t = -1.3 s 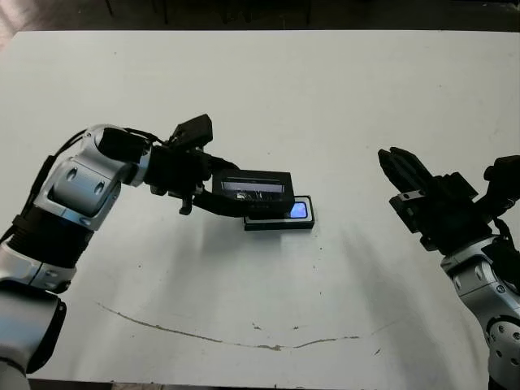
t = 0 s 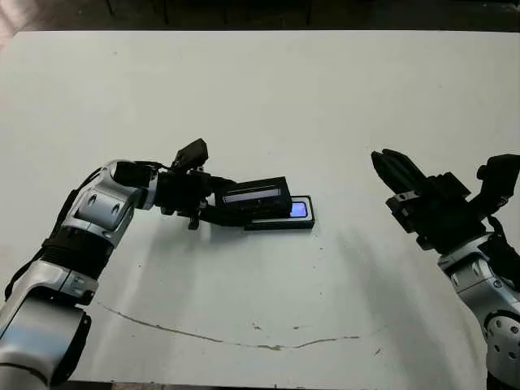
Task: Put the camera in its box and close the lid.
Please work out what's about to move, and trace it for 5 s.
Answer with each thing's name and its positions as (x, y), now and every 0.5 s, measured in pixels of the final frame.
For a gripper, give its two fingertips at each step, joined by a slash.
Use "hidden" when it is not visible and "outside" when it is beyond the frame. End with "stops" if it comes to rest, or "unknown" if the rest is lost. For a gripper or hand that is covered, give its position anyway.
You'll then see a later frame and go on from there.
black windowed box lid: (253, 199) (254, 205) (274, 205) (284, 206) (285, 209) (284, 210) stops
left gripper: (242, 185)/(251, 223) (241, 192)/(250, 231) (260, 192)/(271, 232) (269, 190)/(279, 232) (271, 192)/(278, 234) (271, 192)/(275, 235) (273, 189)/(273, 243) (244, 178)/(245, 239) (191, 153)/(197, 211) (215, 137)/(229, 169) (268, 167)/(280, 178)

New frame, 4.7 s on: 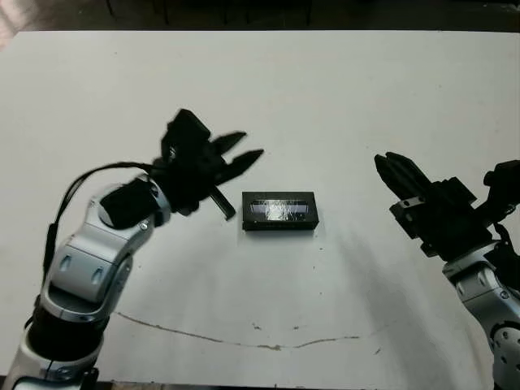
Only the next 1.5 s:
left gripper: (246, 133)/(264, 150) (283, 189)/(291, 197) (267, 182)/(276, 189) (255, 176)/(263, 184)

